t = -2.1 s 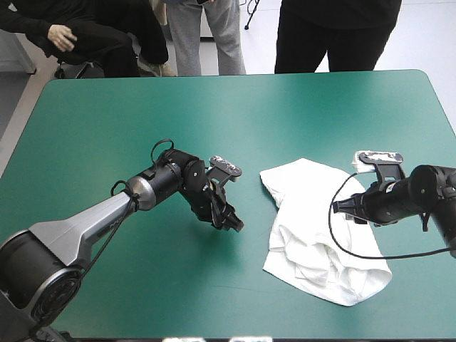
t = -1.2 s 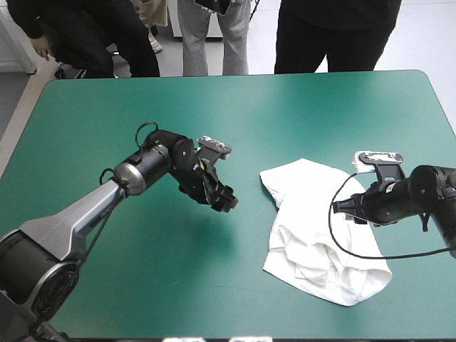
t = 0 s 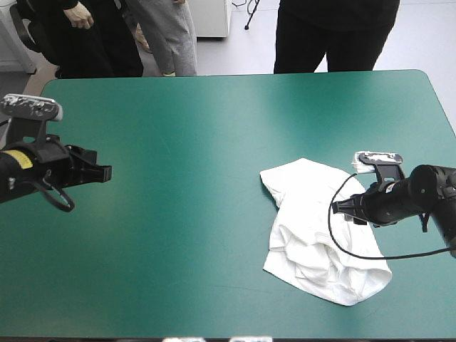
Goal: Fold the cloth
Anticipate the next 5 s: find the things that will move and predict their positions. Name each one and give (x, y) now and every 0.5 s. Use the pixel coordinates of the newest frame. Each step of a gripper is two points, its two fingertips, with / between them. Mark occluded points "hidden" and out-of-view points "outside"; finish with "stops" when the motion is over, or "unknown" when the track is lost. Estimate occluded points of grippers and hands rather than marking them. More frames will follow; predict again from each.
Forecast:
white T-shirt: (325, 232) (325, 232) (309, 233) (283, 233) (247, 237) (217, 242) stops
left gripper: (95, 152)/(93, 178) (72, 174)/(69, 209) (63, 182)/(60, 220) (63, 182)/(60, 219) (65, 183)/(61, 219) (74, 180)/(69, 215) (106, 164)/(100, 195) (137, 161)/(133, 187) (143, 173)/(153, 194) (147, 187)/(163, 200) (149, 195)/(161, 204)
right gripper: (352, 197)/(356, 223) (327, 196)/(334, 220) (302, 201)/(309, 219) (276, 210)/(282, 219) (238, 214)/(246, 226) (212, 215)/(224, 232) (253, 210)/(266, 230) (276, 214)/(290, 239) (276, 212)/(289, 236) (277, 212)/(289, 236) (274, 222)/(285, 245)

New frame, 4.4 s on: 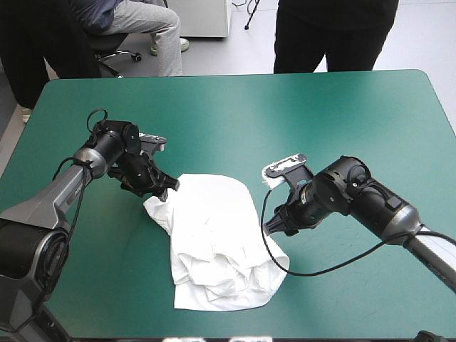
white T-shirt: (217, 242) (217, 242) (218, 242) (218, 242) (219, 240) (226, 220) (233, 167) (202, 111) (193, 141) (238, 196) (235, 203)
left gripper: (146, 185)/(164, 199) (149, 193)/(162, 203) (152, 201)/(159, 207) (154, 207)/(157, 210) (152, 206)/(156, 209) (142, 181)/(145, 184) (110, 98)/(112, 103) (39, 20)/(39, 26) (16, 15)/(18, 22) (114, 111)/(116, 117) (154, 128)/(157, 131)
right gripper: (277, 210)/(289, 234) (275, 220)/(286, 243) (272, 229)/(283, 252) (270, 242)/(278, 261) (273, 252)/(277, 259) (293, 200)/(295, 205) (325, 121)/(326, 126) (379, 32)/(381, 38) (408, 31)/(410, 36) (351, 121)/(353, 126) (321, 134)/(323, 137)

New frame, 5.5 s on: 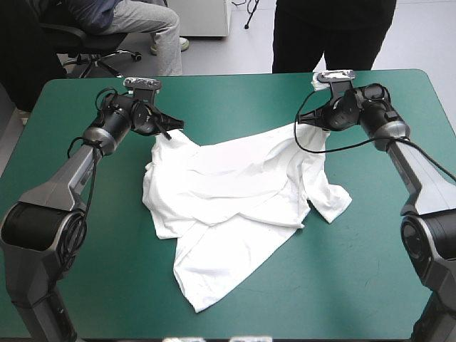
white T-shirt: (234, 200) (234, 200) (234, 200) (234, 200) (234, 200) (234, 200) (234, 200) (234, 200) (235, 194) (238, 178) (239, 162)
left gripper: (158, 132)/(161, 134) (169, 116)/(164, 136) (137, 116)/(132, 141) (152, 183)/(145, 208) (182, 248)/(180, 268) (182, 254)/(181, 271) (182, 262)/(181, 270) (182, 266)/(182, 269) (173, 238)/(173, 242) (154, 176)/(155, 180) (131, 112)/(132, 117)
right gripper: (320, 124)/(322, 128) (314, 117)/(317, 137) (331, 111)/(337, 136) (337, 115)/(344, 141) (337, 116)/(345, 142) (338, 123)/(345, 150) (329, 163)/(334, 186) (325, 191)/(328, 206) (331, 184)/(333, 191) (339, 150)/(341, 156) (349, 113)/(351, 118)

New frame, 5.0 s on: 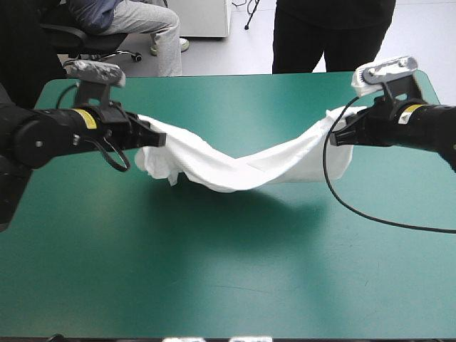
white T-shirt: (240, 164) (202, 113) (245, 101) (221, 143) (246, 177) (244, 209) stops
left gripper: (135, 116)/(137, 121) (28, 10)/(28, 18) outside outside (133, 14)/(135, 18) (170, 98)/(172, 101) (173, 83)/(172, 98) (150, 70)/(145, 95) (125, 105)/(116, 132) (154, 193)/(142, 217) (183, 242)/(170, 265)
right gripper: (348, 117)/(349, 122) (387, 27)/(388, 33) outside outside (352, 55)/(354, 60) (327, 121)/(329, 126) (328, 99)/(332, 114) (340, 95)/(344, 118) (361, 117)/(367, 146) (371, 132)/(377, 163) (368, 131)/(374, 162)

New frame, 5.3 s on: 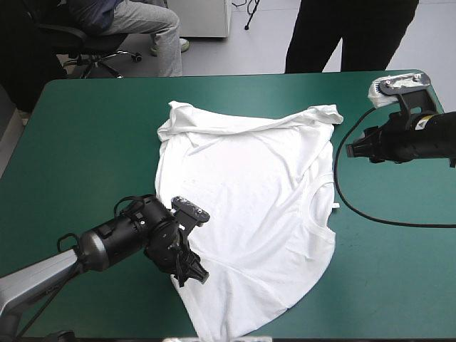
white T-shirt: (244, 207) (244, 207) (244, 207) (244, 207) (244, 207) (243, 200) (240, 142) (228, 94) (221, 108) (237, 142) (248, 171)
left gripper: (194, 259)/(180, 281) (190, 270)/(182, 286) (186, 277)/(182, 286) (183, 282)/(182, 286) (183, 282)/(182, 285) (178, 258)/(178, 261) (135, 115)/(134, 120) (94, 12)/(94, 18) outside outside (166, 79)/(168, 82)
right gripper: (366, 131)/(373, 161) (365, 131)/(372, 161) (346, 133)/(353, 159) (327, 137)/(333, 158) (321, 152)/(324, 165) (323, 155)/(325, 160) (342, 84)/(345, 89) (363, 22)/(366, 28) outside outside (326, 61)/(328, 65)

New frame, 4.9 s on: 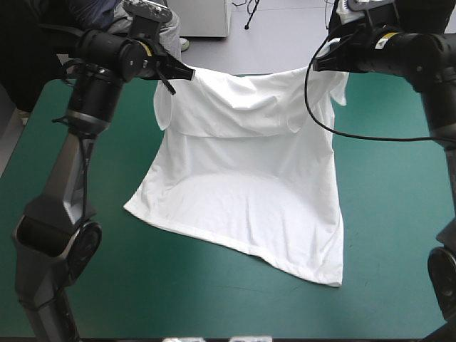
white T-shirt: (249, 167) (247, 180) (248, 184) stops
left gripper: (165, 71)/(167, 75) (168, 100)/(170, 103) (174, 105)/(174, 116) (169, 60)/(164, 81) (133, 67)/(127, 95) (123, 134)/(124, 160) (120, 179)/(134, 196) (125, 198)/(139, 205) (133, 201)/(138, 205) stops
right gripper: (331, 48)/(333, 53) (314, 96)/(316, 100) (299, 107)/(301, 124) (308, 73)/(314, 96) (334, 93)/(341, 122) (344, 128)/(352, 156) (346, 135)/(355, 164) (343, 158)/(353, 185) (334, 206)/(347, 231) (324, 229)/(334, 254) (321, 244)/(327, 264)

